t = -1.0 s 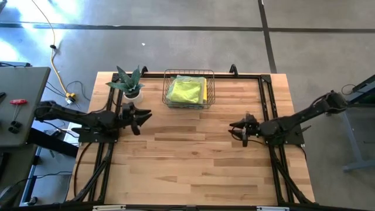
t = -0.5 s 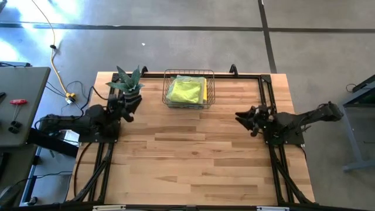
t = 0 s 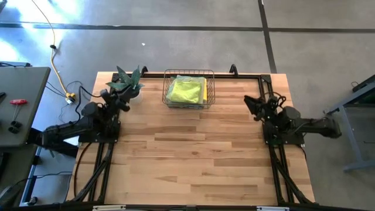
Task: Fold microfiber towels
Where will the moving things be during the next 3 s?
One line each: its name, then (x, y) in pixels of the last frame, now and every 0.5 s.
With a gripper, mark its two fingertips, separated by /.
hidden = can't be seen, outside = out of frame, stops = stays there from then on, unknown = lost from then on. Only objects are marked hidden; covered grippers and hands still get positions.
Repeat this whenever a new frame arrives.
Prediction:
robot's right gripper: (243, 100)/(244, 97) (246, 91)/(248, 89) stops

